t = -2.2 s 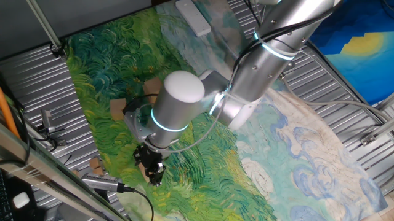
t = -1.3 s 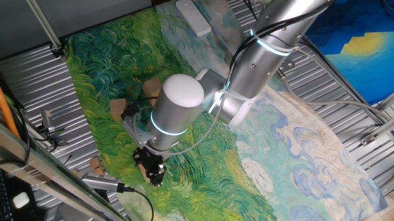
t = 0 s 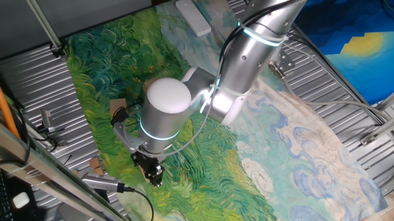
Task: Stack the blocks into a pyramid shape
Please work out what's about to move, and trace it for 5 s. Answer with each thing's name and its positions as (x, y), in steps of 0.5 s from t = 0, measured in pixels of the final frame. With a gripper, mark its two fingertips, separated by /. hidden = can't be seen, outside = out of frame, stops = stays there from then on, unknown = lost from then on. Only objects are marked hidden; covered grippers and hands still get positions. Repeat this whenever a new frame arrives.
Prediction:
gripper: (152, 183)/(138, 165) (151, 183)/(137, 166) (151, 183)/(137, 166) (150, 182)/(139, 168) (149, 181)/(139, 168) (148, 182)/(138, 169) (148, 190)/(137, 177) (146, 184)/(136, 170) stops

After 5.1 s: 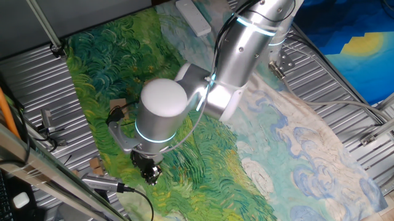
gripper: (147, 180)/(138, 166) (146, 176)/(137, 162) (149, 168)/(136, 152) (154, 172)/(138, 150) (156, 179)/(142, 157) (154, 180)/(142, 162) (154, 179)/(143, 164) stops

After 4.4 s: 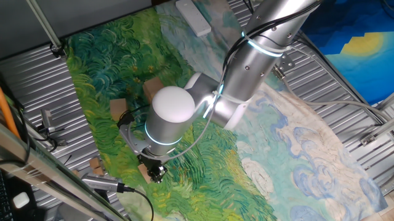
wooden cube block: (150, 171) (150, 171) (148, 168) (146, 164) (147, 157) (152, 150) (159, 143) (164, 142) (166, 142) (166, 141) (165, 139)
gripper: (154, 179)/(143, 164) (154, 179)/(143, 164) (155, 170)/(144, 158) (151, 171)/(138, 161) (154, 160)/(139, 154) (161, 152)/(144, 150) (169, 144)/(153, 144) (174, 144)/(157, 144) stops

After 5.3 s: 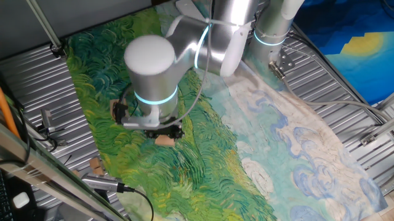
wooden cube block: (165, 136) (162, 119) (162, 110) (162, 109) (163, 105) (163, 104) (163, 103) stops
gripper: (174, 138)/(158, 138) (170, 121)/(154, 123) (169, 109)/(154, 112) (169, 108)/(155, 113) (170, 104)/(156, 110) (171, 103)/(157, 109) (171, 103)/(157, 109) (171, 101)/(157, 107) stops

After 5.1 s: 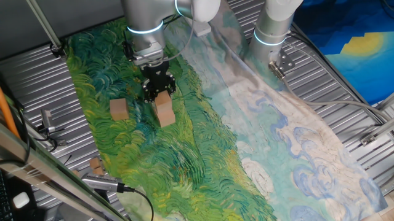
gripper: (169, 100)/(156, 106) (170, 100)/(156, 106) (171, 97)/(155, 103) (173, 93)/(153, 101) (173, 102)/(154, 108) (171, 113)/(154, 117) (161, 131)/(147, 134) (151, 136)/(145, 137) (144, 132)/(138, 133) (136, 122)/(136, 122) (134, 122)/(133, 122)

